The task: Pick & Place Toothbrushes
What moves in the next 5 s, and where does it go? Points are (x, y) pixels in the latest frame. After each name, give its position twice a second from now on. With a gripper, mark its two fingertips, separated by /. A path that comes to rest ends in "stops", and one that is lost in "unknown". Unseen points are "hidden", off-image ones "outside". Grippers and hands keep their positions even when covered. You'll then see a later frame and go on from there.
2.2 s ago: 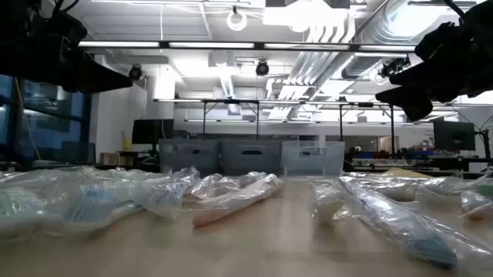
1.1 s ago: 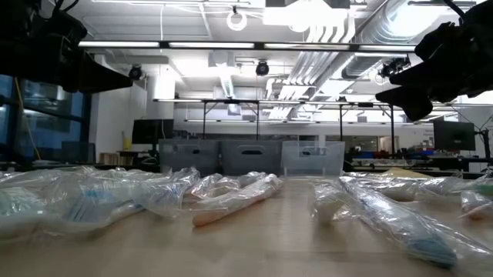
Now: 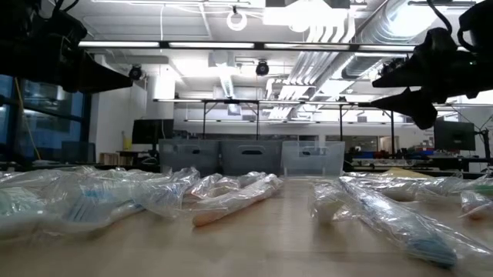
wrapped pale toothbrush: (401, 182) (401, 182) (401, 182) (401, 182) (401, 182) (401, 182) (390, 159) (361, 128) (323, 116) (313, 143) (315, 154)
robot's right gripper: (372, 89)/(372, 107) (373, 82)/(377, 102) (372, 119)/(383, 128) (370, 139)/(381, 140) (379, 173)/(389, 168) (379, 184)/(389, 181) (377, 176)/(378, 176) (333, 117)/(334, 118) (306, 116)/(307, 116) (304, 144)/(305, 144) (305, 152)/(306, 152)

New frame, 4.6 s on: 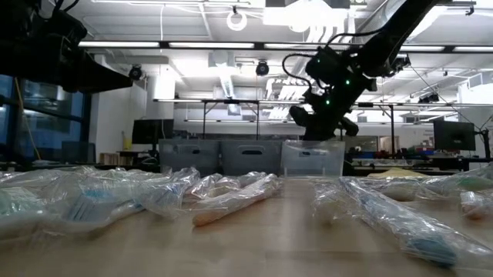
wrapped pale toothbrush: (313, 149) (315, 155) (313, 158) (313, 160) (313, 161) (313, 161) (313, 161) (314, 162) (317, 164) (322, 167) (324, 168)
robot's right gripper: (304, 148)/(305, 148) (306, 153)/(308, 153) (302, 142)/(312, 144) (328, 116)/(337, 118) (299, 143)/(307, 144) (293, 151)/(300, 152) (293, 152)/(299, 153) (299, 156)/(299, 156) (309, 157)/(310, 157) (314, 135)/(325, 137) (360, 121)/(372, 124)

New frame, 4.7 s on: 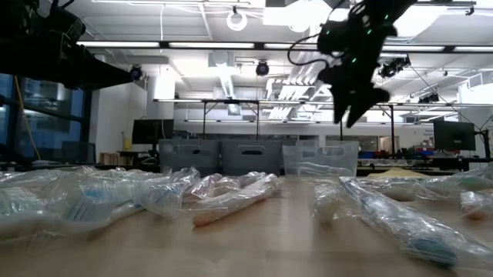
wrapped green toothbrush: (448, 185) (446, 185) (444, 185) (442, 185) (442, 185) (442, 185) (443, 185) (440, 184) (440, 184) (440, 184) (433, 174)
robot's right gripper: (338, 124)/(349, 128) (377, 133)/(390, 135) (393, 164)/(407, 164) (395, 182)/(409, 180) (378, 173)/(392, 175) (385, 181)/(400, 180) (399, 182)/(413, 180) (375, 179)/(388, 180) (373, 167)/(387, 168) (371, 178)/(386, 176) (381, 186)/(387, 185)

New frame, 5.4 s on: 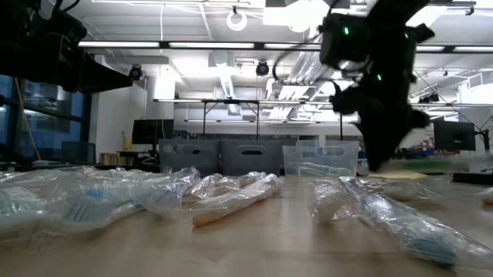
wrapped green toothbrush: (428, 165) (344, 109) (320, 126) (322, 141) (324, 156) (325, 165) stops
robot's right gripper: (373, 169)/(373, 169) (304, 103)/(304, 103) (293, 118)/(294, 118) (297, 139)/(298, 139) (304, 139)/(308, 141) (327, 113)/(331, 115) (390, 130)/(391, 131) (444, 146)/(440, 145) outside/(488, 166) outside/(485, 184) outside

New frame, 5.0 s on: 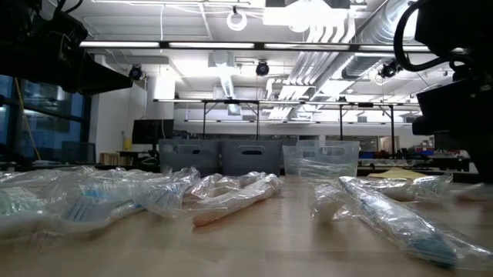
wrapped peach toothbrush: (485, 193) (465, 172) (392, 143) (319, 113) (260, 95) (253, 122) (255, 136) (260, 139) (262, 147) (263, 156) (261, 169)
robot's left gripper: (130, 88)/(129, 85) (133, 94)/(131, 92) (146, 78)/(146, 75) (165, 51)/(163, 48) (177, 57)/(178, 55) (170, 56)/(170, 54) (165, 54)/(164, 51) (165, 55)/(164, 52) (165, 56)/(164, 53) (164, 56)/(163, 54) (158, 28)/(157, 24)
robot's right gripper: outside (490, 175)/(489, 175) (325, 124)/(325, 124) (253, 68)/(253, 68) (252, 89)/(252, 89) (248, 120)/(249, 120) (250, 135)/(251, 136) (255, 138)/(257, 138) (257, 139)/(259, 139) (254, 137)/(260, 140) (298, 114)/(306, 117)

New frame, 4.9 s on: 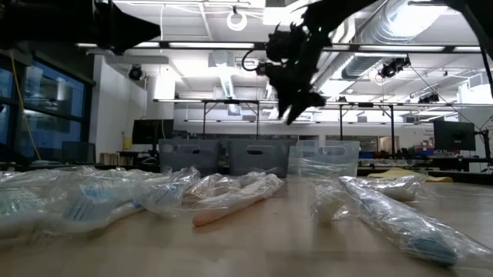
wrapped orange toothbrush: hidden hidden hidden hidden hidden hidden (451, 99) (372, 97) (282, 100) (253, 115) (260, 132)
robot's left gripper: (160, 31)/(159, 27) (155, 22)/(154, 19) (155, 23)/(154, 19) (155, 26)/(154, 23) (156, 26)/(154, 23) (156, 27)/(154, 24) (156, 27)/(154, 24) (156, 27)/(154, 23) (156, 27)/(154, 24) (156, 30)/(155, 27) (156, 32)/(155, 29)
robot's right gripper: (280, 118)/(289, 123) (381, 106)/(382, 108) outside outside outside outside outside (336, 109)/(336, 110) (267, 83)/(267, 84) (249, 116)/(250, 116) (255, 133)/(256, 133)

